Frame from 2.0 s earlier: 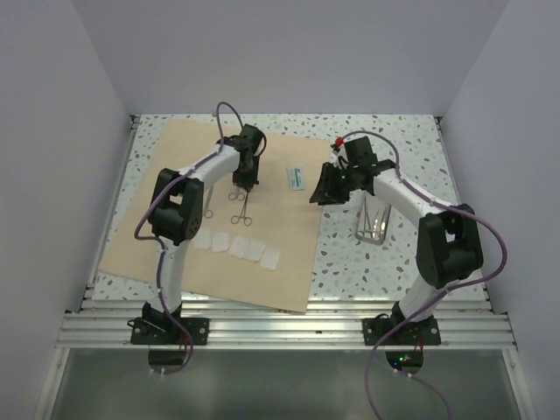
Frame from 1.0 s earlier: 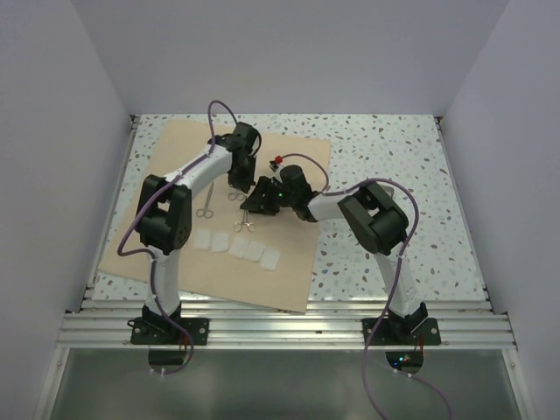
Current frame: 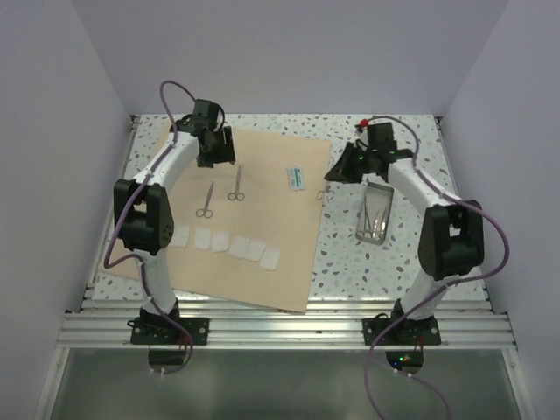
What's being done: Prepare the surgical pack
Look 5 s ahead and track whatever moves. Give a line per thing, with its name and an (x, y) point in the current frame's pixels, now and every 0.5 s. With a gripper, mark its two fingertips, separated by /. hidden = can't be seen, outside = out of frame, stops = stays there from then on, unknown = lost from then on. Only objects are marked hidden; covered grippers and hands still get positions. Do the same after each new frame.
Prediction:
long steel forceps: (327, 186) (375, 214) (374, 221) (374, 223) (374, 223) (374, 223) (374, 223) (374, 223) hidden hidden (374, 223)
steel scissors: (237, 186) (237, 186) (237, 186) (237, 186) (237, 186) (237, 186) (237, 187) (235, 191) (235, 196) (235, 197) (251, 202)
robot's left gripper: (215, 166)/(233, 163) (221, 177)/(237, 174) (229, 161)/(247, 158) (235, 158)/(249, 158) (235, 164)/(242, 164) (236, 168)/(241, 168) (239, 167)/(239, 167) (238, 170)/(238, 170) (236, 175)/(236, 175) (238, 174)/(238, 174) (216, 169)/(236, 166)
robot's right gripper: (325, 179)/(325, 179) (373, 206)/(373, 206) (371, 214)/(373, 216) (376, 202)/(385, 207) (371, 200)/(380, 204) (359, 200)/(368, 204) (329, 202)/(338, 205) (265, 195)/(275, 198) (234, 188)/(244, 192) (230, 190)/(234, 192) (244, 201)/(244, 201)

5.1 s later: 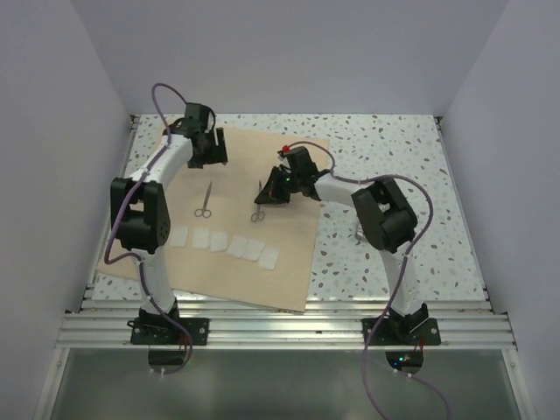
steel scissors: (258, 205) (372, 196) (374, 220) (374, 222) (374, 222) hidden hidden hidden (374, 222) hidden (374, 222)
steel scissors: (206, 203) (206, 203) (206, 203) (206, 203) (206, 203) (207, 203) (210, 203) (213, 204) (218, 206) (246, 210) (337, 211)
robot's left gripper: (205, 167)/(225, 163) (195, 189)/(216, 185) (195, 189)/(217, 185) (196, 192)/(216, 189) (202, 192)/(212, 191) (207, 191)/(211, 191) (211, 191)/(211, 191) (215, 191)/(215, 191) (218, 189)/(218, 189) (205, 180)/(219, 177) (208, 210)/(223, 208)
robot's right gripper: (258, 201)/(258, 201) (368, 194)/(368, 194) (370, 216)/(370, 216) (367, 215)/(374, 219) (366, 199)/(374, 202) (329, 204)/(338, 206) (255, 204)/(262, 206) (218, 200)/(226, 203) (211, 204)/(216, 206) (243, 209)/(244, 209) (356, 189)/(357, 189)

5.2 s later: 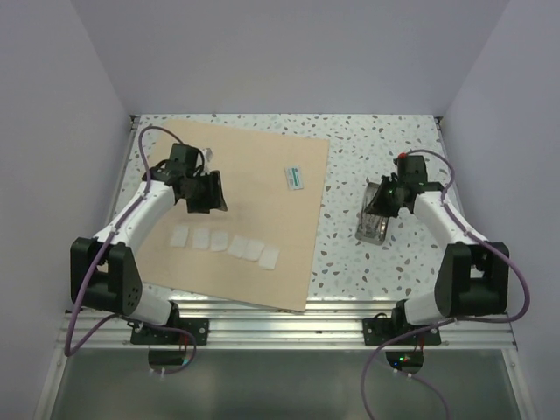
robot's left gripper: (211, 211)/(226, 208) (226, 224)/(243, 223) (241, 225)/(258, 225) (257, 242)/(274, 245) (196, 232)/(210, 230) (177, 226)/(189, 224) (201, 223)/(212, 220) (268, 246)/(277, 247) (271, 259)/(281, 262) (268, 261)/(277, 264) (271, 264)/(275, 266)
robot's right gripper: (366, 210)/(366, 210) (367, 218)/(367, 219) (363, 206)/(380, 213) (366, 202)/(386, 210) (342, 216)/(363, 222) (341, 219)/(361, 224) (339, 220)/(360, 225) (339, 221)/(360, 226) (342, 230)/(364, 236) stops

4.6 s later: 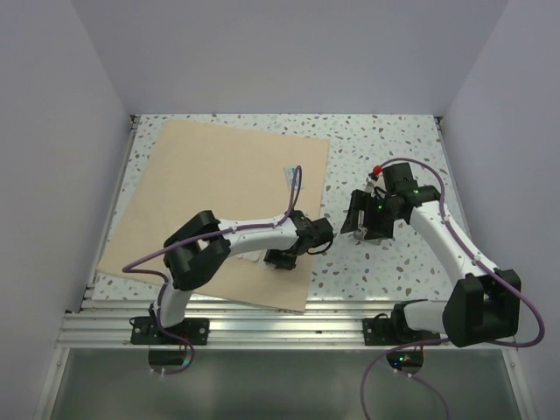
white gauze pad: (270, 258) (272, 257) hidden hidden (254, 246) (253, 249) (253, 250) (253, 250) (252, 250) (251, 251) (256, 245)
robot's left gripper: (268, 262)/(276, 265) (272, 265)/(273, 265) (283, 244)/(283, 244) (250, 233)/(250, 233) (251, 242)/(251, 242) (255, 249)/(255, 249) (255, 256)/(255, 256) (257, 256)/(259, 258) (253, 255)/(260, 259) (249, 256)/(256, 260) (253, 254)/(253, 254)

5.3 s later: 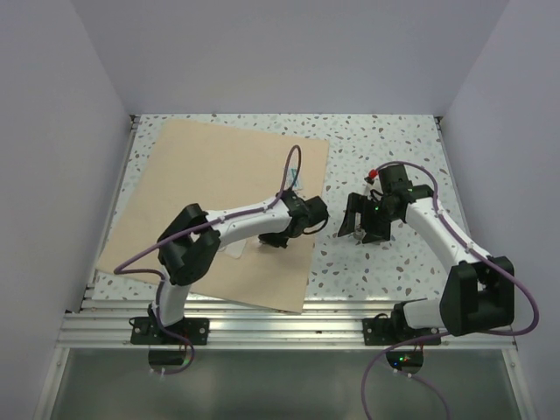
white gauze pad: (261, 240) (240, 225) (234, 239) (236, 244) (235, 238) (232, 232) (230, 232) (235, 245) stops
white gauze pad: (261, 241) (240, 226) (234, 240) (236, 245) (235, 239) (232, 233) (230, 233) (235, 246) stops
robot's left gripper: (261, 240)/(261, 240) (235, 221)/(235, 221) (230, 236)/(230, 236) (237, 245)/(237, 245) (231, 237)/(231, 237) (228, 238)/(228, 238) (226, 230)/(226, 230) (235, 245)/(235, 245) (234, 248)/(234, 248) (235, 254)/(235, 254) (242, 239)/(255, 246)

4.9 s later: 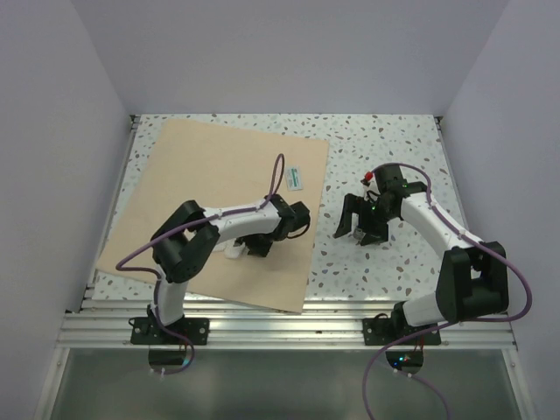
robot's left gripper: (236, 245)/(248, 251) (242, 239)/(250, 243) (240, 243)/(246, 246) (235, 245)/(241, 247) (236, 246)/(236, 246) stops

